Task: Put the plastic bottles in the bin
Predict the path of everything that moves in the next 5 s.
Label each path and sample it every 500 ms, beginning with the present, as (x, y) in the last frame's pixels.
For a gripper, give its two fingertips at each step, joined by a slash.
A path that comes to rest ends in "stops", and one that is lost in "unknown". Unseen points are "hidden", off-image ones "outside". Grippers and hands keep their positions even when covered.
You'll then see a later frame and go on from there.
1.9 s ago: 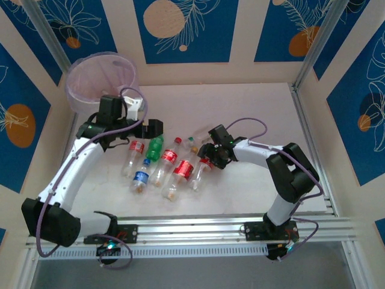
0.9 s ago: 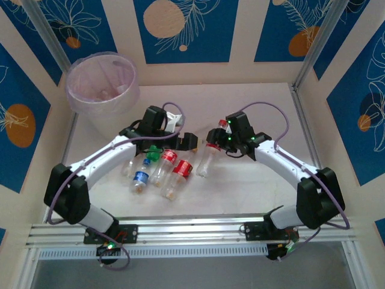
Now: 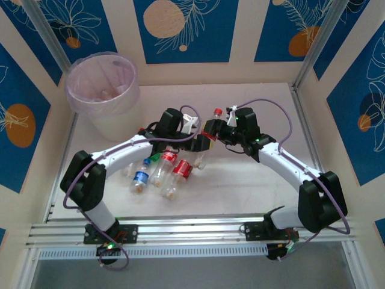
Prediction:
red-capped cola bottle: (207, 140) (207, 139) (206, 130) (186, 88) (120, 47) (103, 65) (108, 81) (109, 97) (109, 100) hidden hidden
robot's left gripper: (204, 146)/(212, 146) (205, 145)/(212, 145) (205, 144)/(211, 144) (187, 90)/(193, 91) (113, 53)/(120, 52) (103, 75)/(111, 74) (108, 89)/(117, 88) (100, 78)/(120, 77) (99, 77)/(119, 77) (106, 78)/(130, 83) (158, 137)/(177, 145)
robot's right gripper: (205, 127)/(213, 132) (205, 125)/(216, 132) (220, 120)/(232, 128) (231, 125)/(243, 134) (232, 128)/(244, 137) (233, 128)/(245, 137) (235, 129)/(246, 138) (235, 131)/(247, 140) (235, 133)/(248, 143) (228, 134)/(244, 143) (230, 130)/(245, 141)

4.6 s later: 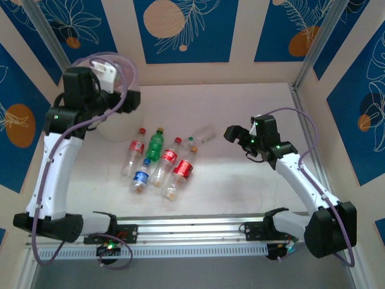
yellow-capped bottle with red label: (179, 175) (182, 175) (185, 176) (186, 176) (186, 176) (196, 162) (197, 148) (158, 82) (95, 53) (97, 64) (104, 82)
robot's left gripper: (113, 87)/(136, 93) (166, 147)/(184, 154) (177, 167)/(194, 174) (181, 169)/(198, 176) (184, 171)/(198, 177) (194, 159)/(206, 163) (196, 142)/(207, 147) (156, 81)/(167, 83) (92, 52)/(105, 49) (90, 59)/(102, 57) (99, 83)/(111, 82)
robot's right gripper: (228, 134)/(243, 143) (231, 130)/(246, 141) (233, 131)/(247, 143) (230, 132)/(244, 144) (229, 132)/(243, 144) (230, 132)/(243, 144) (230, 132)/(243, 144) (230, 132)/(243, 144) (231, 133)/(244, 145) (235, 132)/(248, 145) (237, 134)/(249, 147)

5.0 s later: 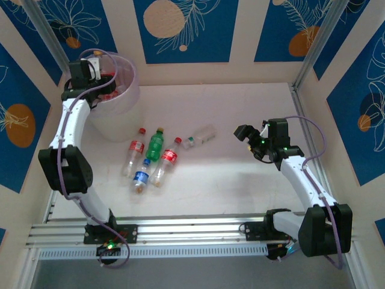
yellow-capped bottle with red label: (104, 82) (107, 86) (112, 90) stops
red-capped cola bottle: (165, 163) (165, 163) (165, 163) (165, 163) (165, 163) (165, 163) (165, 163) (166, 163) (168, 164) (167, 150) (164, 116)
robot's left gripper: (99, 83)/(111, 82) (97, 85)/(116, 83) (95, 80)/(117, 78) (92, 69)/(114, 67) (116, 71)/(140, 79) (146, 124)/(165, 133) (163, 151)/(180, 158) (164, 155)/(182, 161) (165, 158)/(181, 163) (167, 154)/(180, 158) (176, 117)/(187, 121)
robot's right gripper: (237, 134)/(249, 147) (237, 134)/(249, 147) (237, 134)/(249, 147) (236, 134)/(248, 147) (235, 134)/(248, 147) (234, 130)/(247, 143) (230, 131)/(243, 144) stops

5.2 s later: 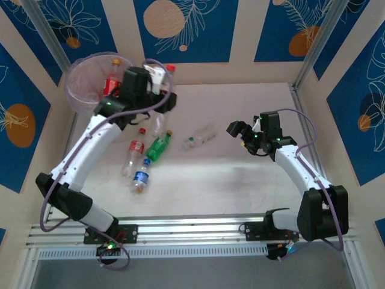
red-capped cola bottle: (163, 102) (110, 61) (97, 59) (94, 68) (95, 79) (98, 86) stops
robot's left gripper: (162, 95)/(173, 98) (103, 51)/(115, 50) (87, 51)/(98, 49) (91, 63)/(102, 63) (91, 76)/(102, 77) (92, 76)/(112, 77) (95, 72)/(105, 72) (99, 78)/(106, 77) (93, 76)/(109, 75) (108, 76)/(133, 83) (119, 152)/(142, 155)
robot's right gripper: (229, 131)/(242, 143) (232, 132)/(245, 144) (236, 133)/(248, 146) (237, 134)/(250, 147) (237, 134)/(250, 147) (237, 136)/(250, 149) (237, 136)/(250, 149) (237, 136)/(249, 149) (234, 137)/(247, 150) (232, 136)/(245, 148) (229, 131)/(242, 143)

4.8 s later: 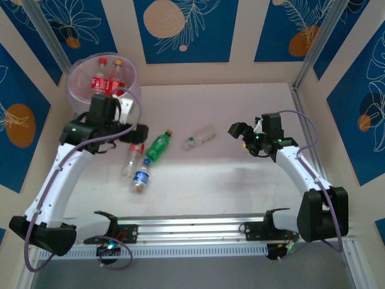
red-capped cola bottle: (134, 154) (134, 154) (137, 153) (140, 151) (145, 147) (145, 138) (127, 112) (110, 86) (100, 74) (102, 81) (103, 81)
green bottle: (159, 146) (159, 146) (160, 145) (164, 145) (170, 146) (174, 147) stops
robot's left gripper: (119, 125)/(143, 130) (122, 159)/(143, 161) (127, 157)/(145, 158) (131, 156)/(147, 157) (137, 158)/(150, 159) (145, 141)/(157, 143) (141, 86)/(151, 88) (96, 65)/(105, 64) (102, 89)/(110, 88) (90, 76)/(110, 75) (97, 76)/(107, 75)

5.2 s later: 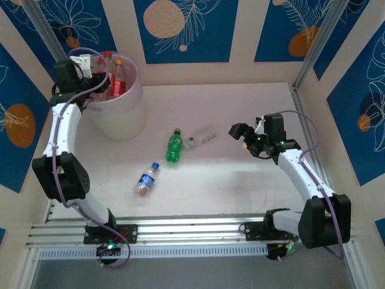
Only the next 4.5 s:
small blue-labelled bottle: (147, 180) (147, 180) (147, 180) (147, 180) (147, 180) (149, 181) (151, 177) (140, 151) (110, 106) (80, 61)
robot's left gripper: (98, 79)/(107, 78) (95, 83)/(108, 82) (87, 74)/(109, 74) (123, 129)/(144, 134) (138, 173)/(158, 177) (138, 185)/(157, 186) (142, 182)/(155, 183) (149, 140)/(162, 141) (110, 71)/(121, 70) (77, 64)/(87, 61)
robot's right gripper: (230, 133)/(244, 145) (229, 134)/(242, 145) (228, 134)/(242, 145) (223, 132)/(237, 143) (222, 132)/(236, 143) (225, 131)/(238, 142) (225, 131)/(238, 143) (225, 131)/(238, 142) (225, 131)/(239, 142) (231, 133)/(244, 145)

